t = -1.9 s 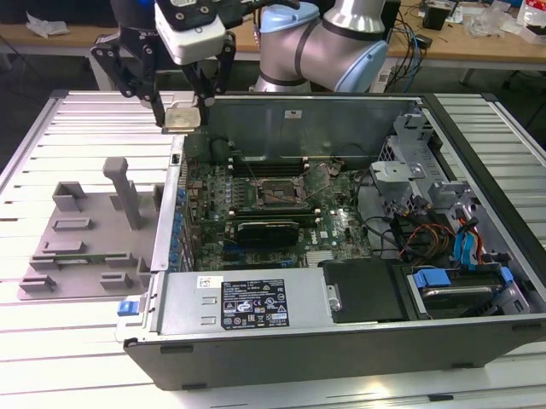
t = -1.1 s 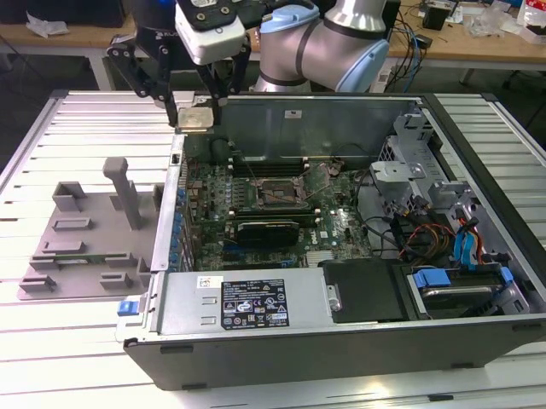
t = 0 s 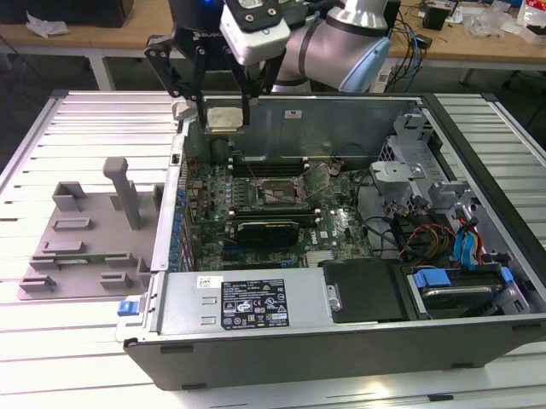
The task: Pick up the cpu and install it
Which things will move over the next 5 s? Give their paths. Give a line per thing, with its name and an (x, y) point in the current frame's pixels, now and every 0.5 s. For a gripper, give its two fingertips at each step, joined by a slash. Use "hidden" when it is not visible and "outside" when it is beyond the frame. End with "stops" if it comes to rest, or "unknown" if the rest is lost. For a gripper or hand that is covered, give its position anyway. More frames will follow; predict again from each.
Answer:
silver square CPU: (224, 118) (239, 118) (250, 119) (256, 119) (262, 120) (268, 120) (274, 121) (273, 125) (273, 127) (273, 129) (272, 132)
gripper: (246, 126)/(210, 127) (259, 125)/(223, 127) (269, 125)/(234, 127) (278, 125)/(243, 127) (288, 125)/(253, 126) (291, 125)/(256, 126) (290, 128)/(256, 129) (290, 131)/(256, 132) (290, 133)/(256, 135) stops

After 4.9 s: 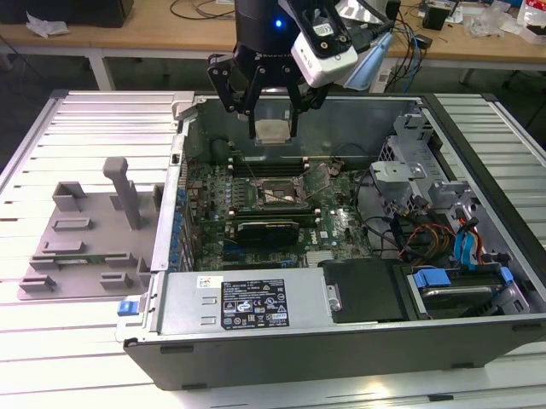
silver square CPU: (272, 131) (272, 136) (272, 142) (271, 146) (270, 148) (270, 148) (272, 149) (275, 150) (278, 151) stops
gripper: (289, 137)/(255, 138) (289, 141)/(255, 143) (288, 148)/(255, 150) (287, 152)/(255, 153) (286, 152)/(254, 154) (285, 152)/(254, 153) (286, 152)/(256, 153) (288, 156)/(259, 158) (293, 156)/(265, 157) stops

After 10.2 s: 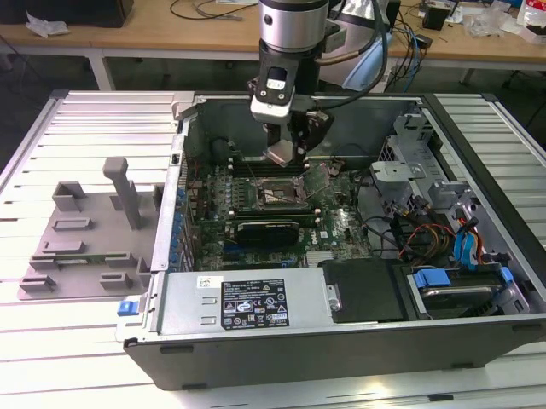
silver square CPU: (282, 153) (282, 153) (282, 154) (282, 154) (282, 155) (282, 156) (281, 158) (280, 162) (280, 167) (279, 172) (279, 174)
gripper: (296, 162)/(276, 149) (295, 164)/(277, 148) (293, 166)/(280, 148) (292, 167)/(281, 149) (291, 168)/(283, 149) (289, 169)/(284, 150) (290, 171)/(286, 152) (288, 175)/(284, 156) (287, 179)/(283, 160) (286, 185)/(282, 167) (286, 186)/(281, 168)

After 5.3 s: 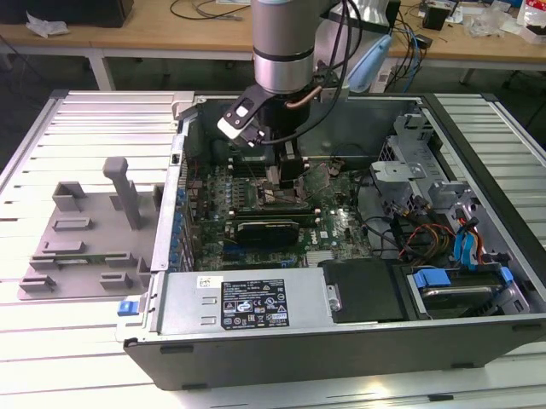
silver square CPU: (279, 176) (279, 178) (279, 181) (279, 184) (279, 187) stops
gripper: (286, 188)/(281, 170) (285, 192)/(281, 174) (285, 194)/(281, 176) (284, 197)/(281, 179) (284, 198)/(280, 180) (283, 199)/(280, 182) stops

